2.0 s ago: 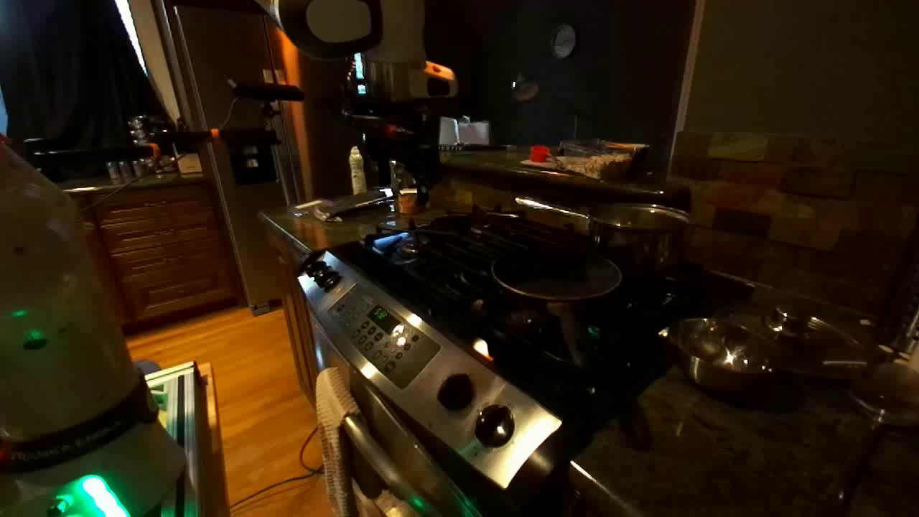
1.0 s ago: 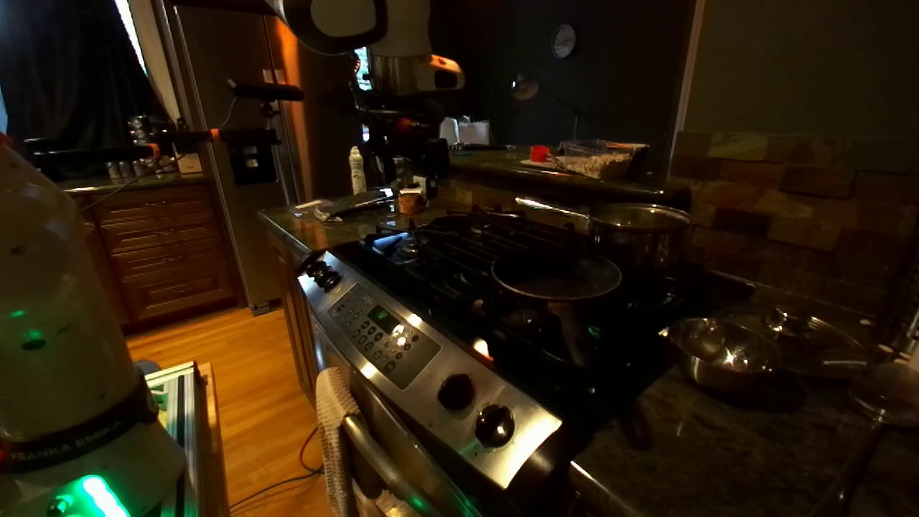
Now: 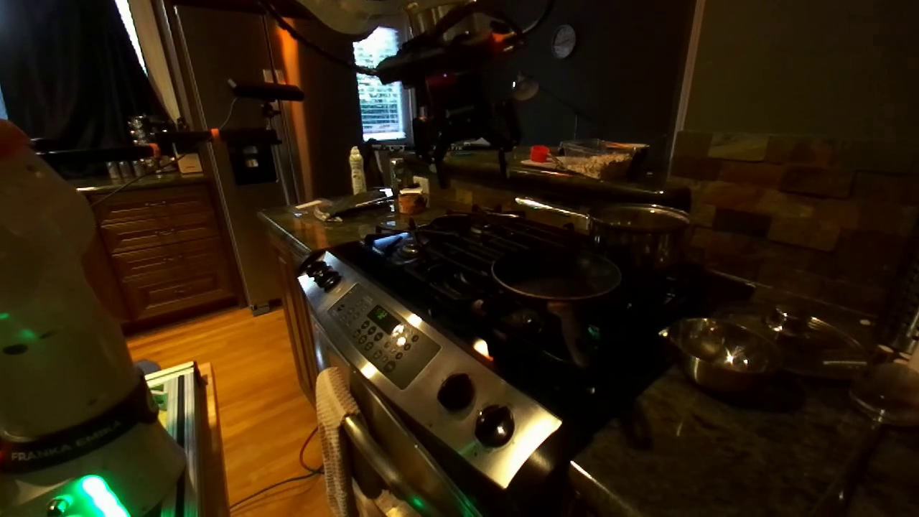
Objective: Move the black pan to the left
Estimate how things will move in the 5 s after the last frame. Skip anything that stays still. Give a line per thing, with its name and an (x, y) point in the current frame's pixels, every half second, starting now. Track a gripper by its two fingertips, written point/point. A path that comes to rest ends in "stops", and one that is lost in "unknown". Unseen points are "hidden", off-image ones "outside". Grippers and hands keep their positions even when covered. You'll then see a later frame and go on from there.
gripper: (505, 180)/(449, 188) (500, 178)/(443, 187) (521, 185)/(459, 198) (565, 227)/(495, 241) (578, 265)/(509, 277) (589, 288)/(522, 300) (591, 303)/(528, 314) (594, 307)/(530, 319) (600, 310)/(536, 324) (594, 324)/(555, 332) (587, 322)/(563, 327)

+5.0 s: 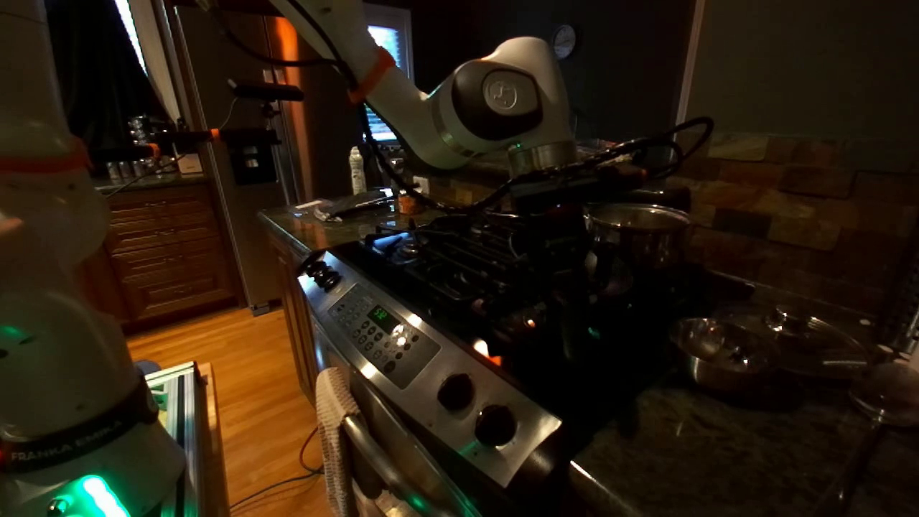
black frying pan: (567, 281) (548, 265) (543, 262) (535, 259) (528, 257) stops
gripper: (587, 322)/(563, 327) (567, 309)/(567, 309) (564, 308)/(564, 308) (554, 303)/(554, 303) (544, 298)/(544, 298) (554, 294)/(532, 301) (564, 285)/(519, 299) (545, 285)/(499, 294) (544, 281)/(502, 287) (560, 282)/(516, 291) (556, 295)/(520, 301)

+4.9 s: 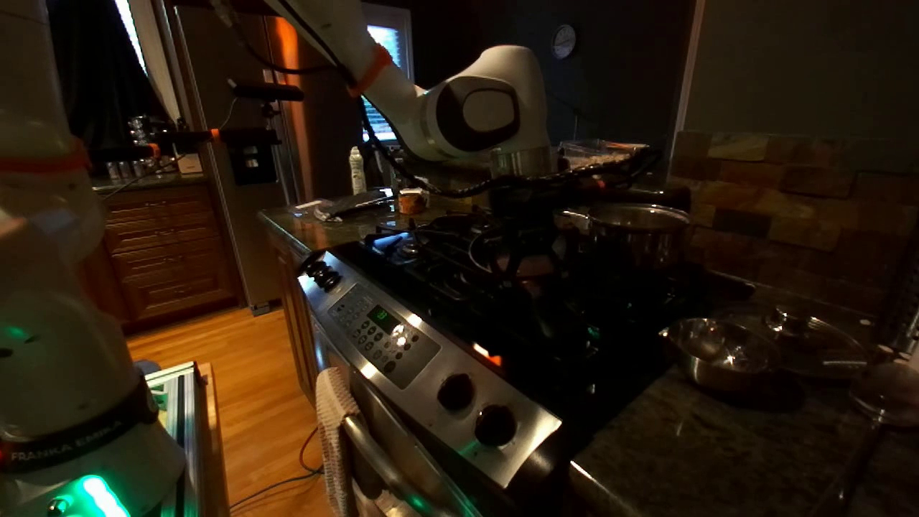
black frying pan: (527, 256) (527, 256) (521, 246) (502, 233) (475, 233) (472, 231) (468, 230) (468, 228) (464, 222) (466, 215) (472, 213)
gripper: (558, 293)/(518, 300) (552, 297)/(525, 301) (550, 282)/(524, 287) (532, 260)/(508, 267) (502, 259)/(479, 265) (486, 257)/(463, 259) (470, 256)/(449, 256) (471, 255)/(449, 255) (465, 245)/(445, 246) (471, 234)/(452, 236) (479, 230)/(461, 231)

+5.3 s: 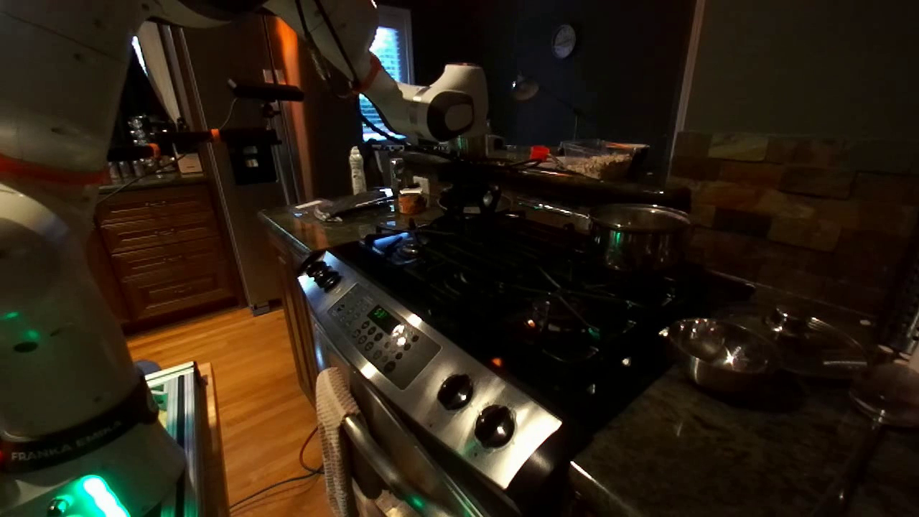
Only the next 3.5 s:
gripper: (481, 227)/(464, 228) (484, 222)/(467, 222) (491, 219)/(475, 221) (494, 217)/(472, 219) (499, 203)/(466, 208) (496, 192)/(462, 197) (474, 173)/(438, 180) (460, 182)/(419, 186)

